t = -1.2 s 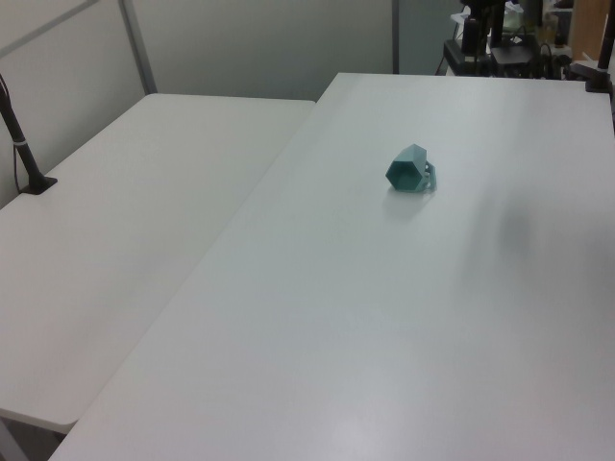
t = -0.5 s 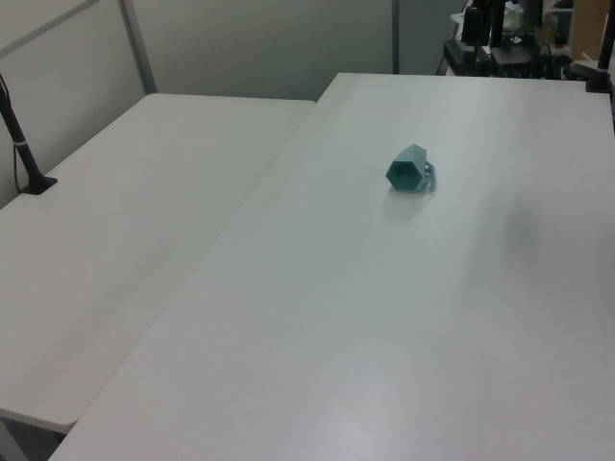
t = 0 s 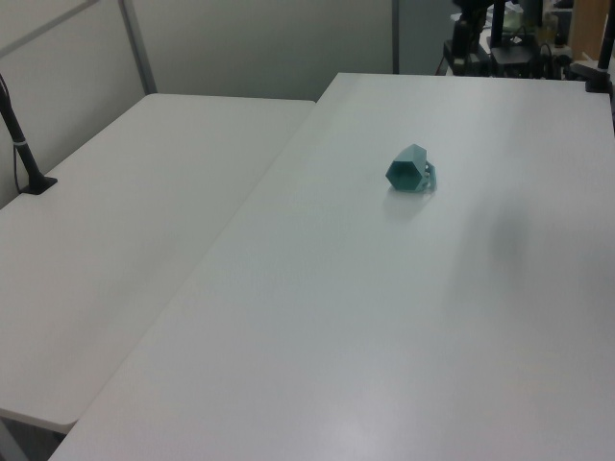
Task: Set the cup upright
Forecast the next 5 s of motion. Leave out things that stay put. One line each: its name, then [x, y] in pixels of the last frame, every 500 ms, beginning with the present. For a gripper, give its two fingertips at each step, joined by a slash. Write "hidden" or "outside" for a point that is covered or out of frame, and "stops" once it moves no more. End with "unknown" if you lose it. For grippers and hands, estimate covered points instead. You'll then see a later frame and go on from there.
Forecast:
teal hexagonal cup: [410, 169] [410, 169] [410, 169] [410, 169] [410, 169] [410, 169] [410, 168] [408, 153] [406, 121] [422, 135] [437, 172]
gripper: [470, 52]/[457, 72] [434, 99]/[418, 134] [408, 132]/[398, 173] [405, 138]/[399, 178] [410, 134]/[405, 173] [411, 139]/[407, 168] [409, 147]/[408, 150] [408, 137]/[408, 139] [414, 103]/[413, 104] [433, 118]/[432, 119] [449, 161]/[448, 161]

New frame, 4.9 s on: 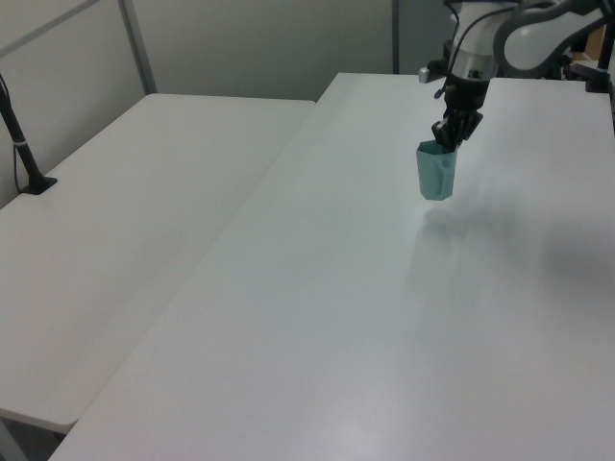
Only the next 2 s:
teal hexagonal cup: [436, 170] [441, 183] [444, 187] stops
gripper: [449, 156]/[447, 157] [453, 170]/[452, 171] [455, 174]/[451, 176] [463, 155]/[436, 165] [455, 89]/[427, 98]

